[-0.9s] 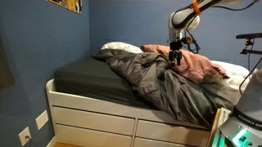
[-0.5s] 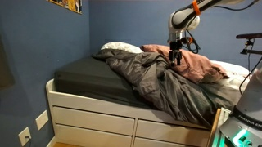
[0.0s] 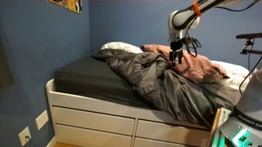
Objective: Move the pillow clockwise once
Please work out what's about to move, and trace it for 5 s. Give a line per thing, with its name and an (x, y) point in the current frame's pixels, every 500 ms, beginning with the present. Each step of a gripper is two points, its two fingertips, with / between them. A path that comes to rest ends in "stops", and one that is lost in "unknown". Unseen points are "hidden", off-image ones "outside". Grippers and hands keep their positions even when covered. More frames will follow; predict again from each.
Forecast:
pink pillow: (186, 64) (186, 64) (186, 64) (186, 64) (186, 64) (186, 64) (186, 64) (186, 64) (187, 64) (188, 63) (188, 56)
gripper: (180, 64)/(174, 66) (179, 51)/(174, 55) (178, 45)/(173, 51) (177, 45)/(173, 51) (174, 47)/(169, 52) (172, 51)/(167, 56) (174, 51)/(170, 57) (175, 52)/(171, 59) (175, 55)/(173, 58) (176, 53)/(175, 53) (182, 38)/(181, 39)

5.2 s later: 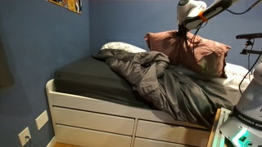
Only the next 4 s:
pink pillow: (188, 53) (185, 51) (184, 53) (187, 55) (191, 54) (191, 55) (190, 58) (188, 60) (185, 65)
gripper: (183, 34)/(182, 34) (184, 27)/(183, 28) (182, 33)/(181, 34) (186, 35)/(185, 36) (195, 33)/(194, 34) (200, 32)/(198, 33) (195, 36)/(194, 36) (189, 33)/(184, 33) (178, 27)/(169, 25)

